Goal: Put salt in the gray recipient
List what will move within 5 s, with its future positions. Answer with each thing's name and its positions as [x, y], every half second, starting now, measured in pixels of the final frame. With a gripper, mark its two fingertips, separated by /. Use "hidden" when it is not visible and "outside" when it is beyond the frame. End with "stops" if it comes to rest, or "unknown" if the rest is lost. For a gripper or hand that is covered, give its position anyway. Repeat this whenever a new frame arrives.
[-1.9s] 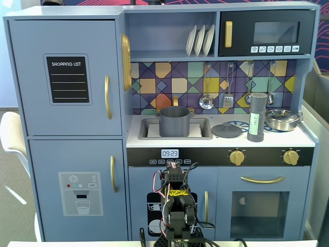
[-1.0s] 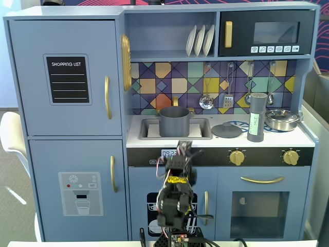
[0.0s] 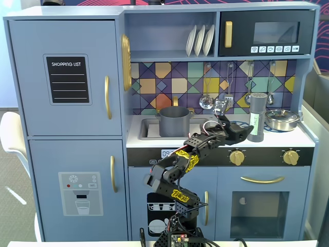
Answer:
gray salt shaker with green label: [257, 117] [257, 117] [257, 117] [256, 115] [254, 111] [253, 106] [203, 93] [171, 86] [163, 78] [161, 79] [160, 79]
black robot gripper: [234, 127]/[253, 127] [241, 123]/[261, 123] [248, 119]/[268, 118] [250, 114]/[269, 114] [248, 109]/[267, 110] [246, 104]/[265, 105] [201, 87]/[210, 98] [177, 78]/[171, 93] [171, 74]/[159, 85] [170, 74]/[157, 86] [169, 75]/[155, 86]

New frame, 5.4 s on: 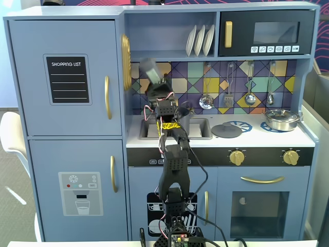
gray salt shaker with green label: [158, 80] [160, 80] [177, 82] [224, 84] [254, 99] [258, 111] [259, 116] [260, 118] stops
black robot gripper: [168, 75]/[153, 86] [168, 76]/[154, 86] [183, 75]/[174, 89] [222, 79]/[232, 86] [246, 96]/[266, 95] [250, 107]/[270, 106] [251, 113]/[271, 112] [252, 115]/[272, 114] [254, 122]/[275, 122] [220, 145]/[236, 146] [185, 167]/[197, 170]

